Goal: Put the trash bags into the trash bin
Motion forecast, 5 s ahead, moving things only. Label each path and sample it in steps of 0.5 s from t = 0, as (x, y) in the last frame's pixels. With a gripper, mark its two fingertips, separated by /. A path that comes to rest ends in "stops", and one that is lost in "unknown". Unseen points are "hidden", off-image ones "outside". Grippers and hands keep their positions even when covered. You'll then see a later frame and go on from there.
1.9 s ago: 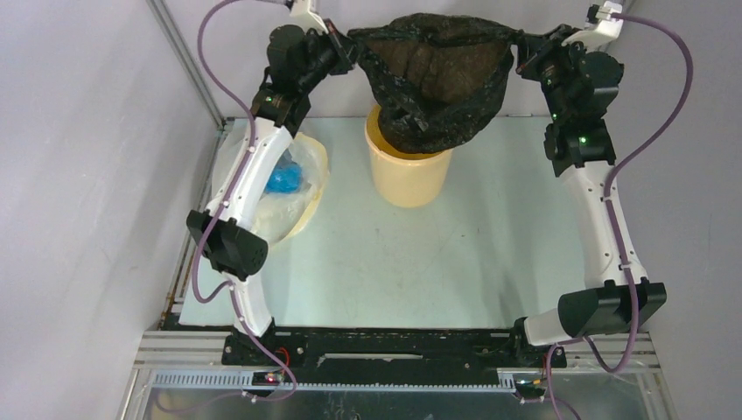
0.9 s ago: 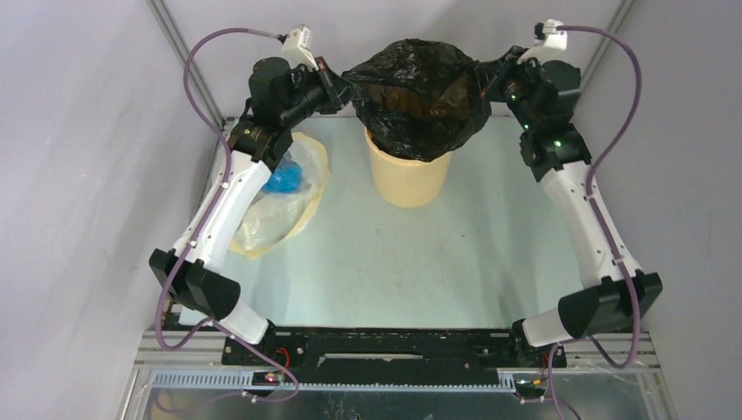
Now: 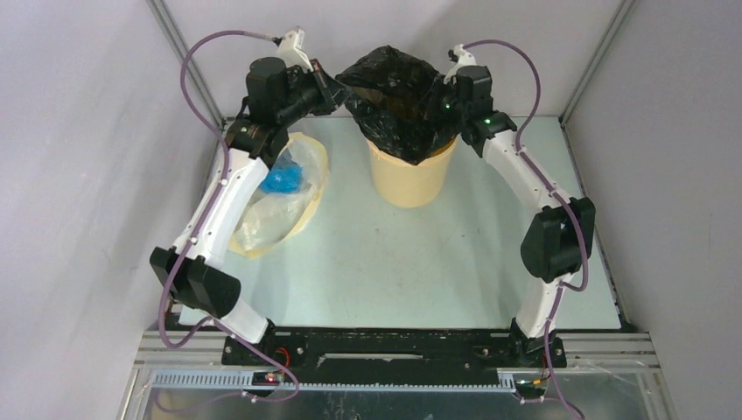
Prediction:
black trash bag: (399, 103) (409, 115) (420, 122) (417, 130) (417, 136) (420, 137) (424, 137) (424, 141) (414, 157) (404, 173) (397, 179)
cream trash bin: (410, 150) (410, 150) (410, 150) (409, 149) (407, 149) (414, 152) (421, 155) (423, 159) (412, 172) (402, 185) (397, 191)
robot's left gripper: (351, 89)/(351, 89) (376, 96)/(376, 96) (404, 124)/(404, 124) (391, 139)/(391, 139) (382, 147)/(382, 147) (380, 143)/(380, 143) (389, 142)/(389, 142) (392, 147)/(392, 147) (390, 154)/(390, 154) (380, 166)/(380, 166) (370, 157)/(370, 157)
robot's right gripper: (417, 105)/(417, 105) (424, 132)/(424, 132) (448, 118)/(448, 118) (433, 137)/(433, 137) (417, 160)/(417, 160) (397, 176)/(397, 176) (441, 157)/(441, 157) (429, 164)/(429, 164) (405, 206)/(405, 206) (389, 221)/(389, 221) (408, 176)/(408, 176)

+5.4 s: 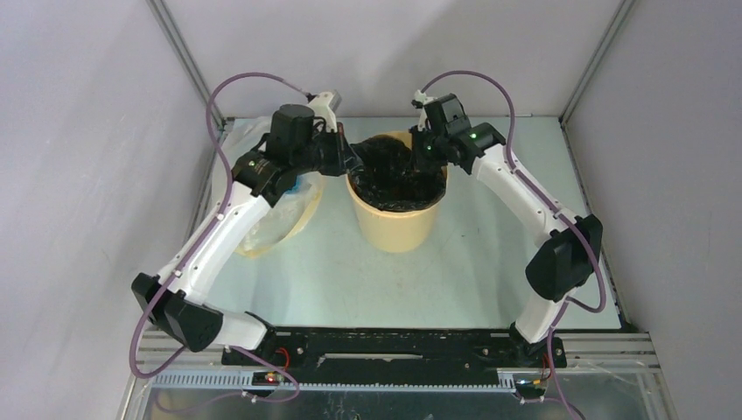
black trash bag: (395, 175) (392, 168) (392, 162) (394, 159) (392, 160) (388, 163) (391, 164) (395, 171) (396, 176) stops
robot's left gripper: (360, 160)/(360, 160) (336, 153)/(336, 153) (326, 158)/(326, 158) (324, 152)/(324, 152) (326, 150)/(326, 150) (325, 148)/(325, 148) (324, 149)/(324, 149) (316, 168)/(316, 168) (318, 198)/(318, 198) (316, 192)/(316, 192) (311, 187)/(320, 184)
robot's right gripper: (412, 167)/(412, 167) (453, 137)/(453, 137) (480, 140)/(480, 140) (472, 120)/(473, 120) (459, 119)/(489, 121) (438, 164)/(468, 167) (448, 167)/(450, 167) (460, 185)/(460, 185) (461, 212)/(461, 212) (465, 202)/(465, 202) (467, 193)/(471, 193)

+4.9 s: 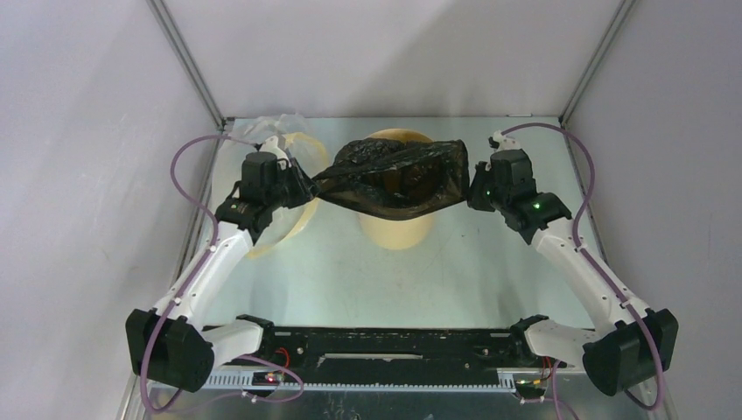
black trash bag: (397, 179) (397, 179) (397, 178) (397, 177) (397, 174) (395, 172) (392, 177) (388, 188) stops
cream trash bin: (397, 189) (397, 189) (397, 189) (397, 189) (397, 189) (396, 189) (393, 193) (388, 204) stops
robot's left gripper: (313, 189)/(319, 187) (307, 187)/(320, 182) (301, 184)/(321, 178) (310, 176)/(316, 175) (316, 166)/(316, 166) (324, 160)/(324, 160) (339, 155)/(340, 155) (355, 158)/(356, 158) (335, 152)/(346, 150) (326, 158)/(337, 156) (320, 166)/(338, 163)
robot's right gripper: (467, 194)/(469, 194) (463, 190)/(478, 189) (457, 167)/(482, 164) (461, 151)/(467, 150) (466, 138)/(466, 138) (461, 138)/(461, 138) (440, 161)/(440, 161) (432, 185)/(432, 185) (460, 158)/(478, 158) (403, 150)/(419, 136) (389, 156)/(398, 147)

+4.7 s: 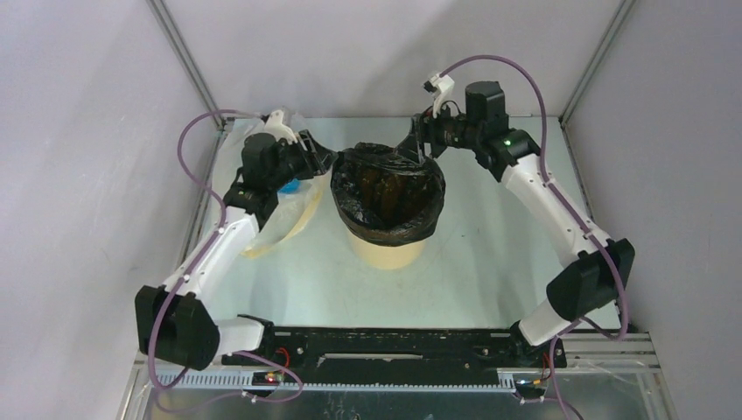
robot's left gripper: (322, 157)/(336, 154) (324, 173)/(343, 171) (330, 179)/(344, 178) (332, 180)/(345, 178) (331, 180)/(345, 178) (313, 180)/(336, 178) (317, 210)/(330, 208) (328, 210)/(340, 209) (332, 217)/(342, 215) stops
robot's right gripper: (394, 151)/(409, 138) (392, 153)/(393, 153) (404, 128)/(404, 128) (408, 128)/(408, 128) (406, 149)/(407, 149) (424, 123)/(445, 121) (404, 157)/(404, 157) (381, 196)/(381, 196) (387, 211)/(387, 211) (393, 226)/(393, 226) (394, 239)/(394, 239)

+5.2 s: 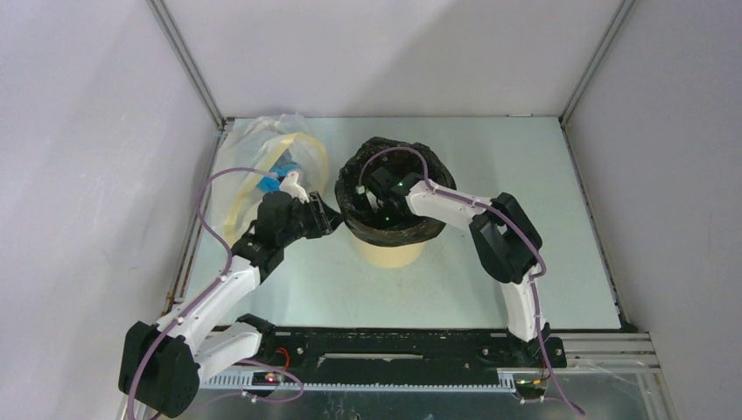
robot's right gripper: (394, 244)/(394, 244) (394, 248)/(394, 248) (394, 232)/(394, 232) (417, 203)/(417, 203) (390, 225)/(390, 225) (401, 219)/(401, 219) (424, 215)/(424, 215) (399, 216)/(404, 214) (422, 197)/(442, 186) (468, 197)/(476, 197) (442, 209)/(449, 209)

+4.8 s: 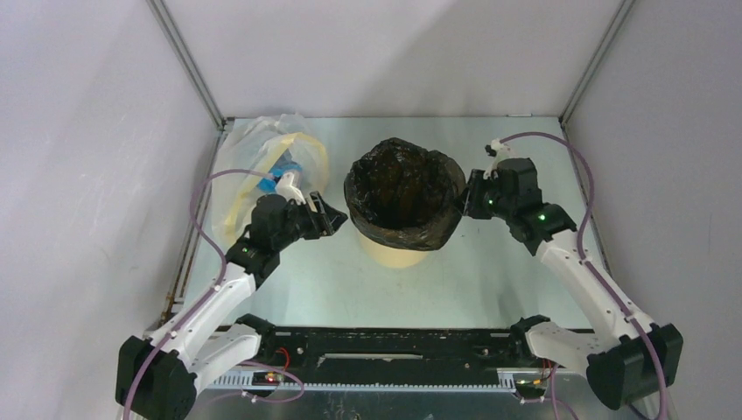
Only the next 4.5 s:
robot's left gripper: (329, 218)/(346, 215) (331, 218)/(348, 215) (316, 227)/(336, 224) (331, 237)/(355, 237) (326, 224)/(352, 226) (284, 210)/(317, 212) (250, 204)/(283, 199) (242, 207)/(274, 201) stops
robot's right gripper: (454, 202)/(461, 202) (442, 211)/(451, 211) (454, 233)/(468, 235) (418, 244)/(445, 242) (427, 229)/(455, 228) (466, 217)/(500, 216) (490, 210)/(525, 210) (492, 201)/(525, 202) stops

